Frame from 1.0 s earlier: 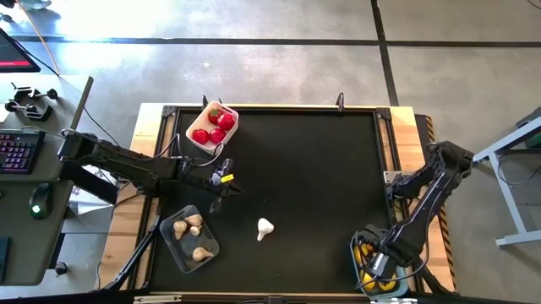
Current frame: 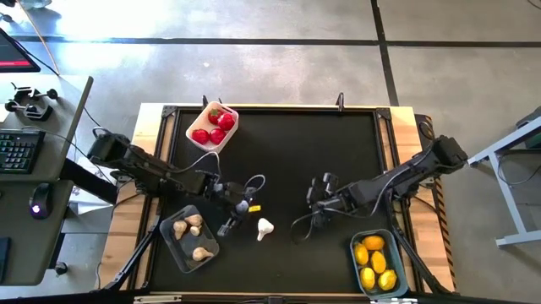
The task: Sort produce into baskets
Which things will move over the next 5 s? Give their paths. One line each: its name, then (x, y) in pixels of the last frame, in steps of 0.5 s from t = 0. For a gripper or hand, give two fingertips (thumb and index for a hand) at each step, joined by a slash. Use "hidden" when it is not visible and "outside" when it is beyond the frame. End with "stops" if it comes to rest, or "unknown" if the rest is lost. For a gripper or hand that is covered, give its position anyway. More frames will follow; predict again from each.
white garlic bulb: (265, 228) (265, 228) (263, 228) (246, 227) (213, 232) (190, 238) (188, 245) stops
left gripper: (230, 231)/(253, 215) (249, 229)/(266, 218) (256, 230)/(266, 221) (240, 230)/(250, 222) (207, 233)/(217, 229) (185, 238)/(198, 235) (180, 242)/(201, 234) (177, 230)/(203, 218) (189, 203)/(216, 185) (200, 180)/(228, 158) (197, 173)/(222, 149)
right gripper: (320, 226)/(308, 203) (320, 221)/(308, 199) (320, 220)/(308, 198) (318, 216)/(306, 194) (313, 207)/(302, 184) (310, 201)/(299, 177) (308, 200)/(299, 176) (305, 195)/(294, 170) (311, 183)/(296, 158) (329, 175)/(311, 150) (342, 175)/(326, 149)

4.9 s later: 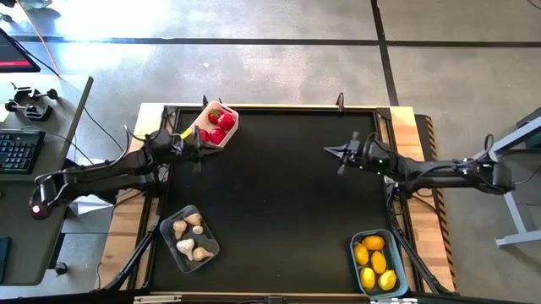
left gripper: (199, 173)/(224, 149) (193, 172)/(215, 146) (191, 173)/(209, 145) stops
right gripper: (340, 175)/(323, 149) (349, 177)/(333, 150) (356, 181)/(342, 150) (354, 176)/(346, 142) stops
human hand: outside outside outside outside outside outside outside outside (20, 215)/(28, 203) (20, 201)/(30, 189) (21, 202)/(31, 190)

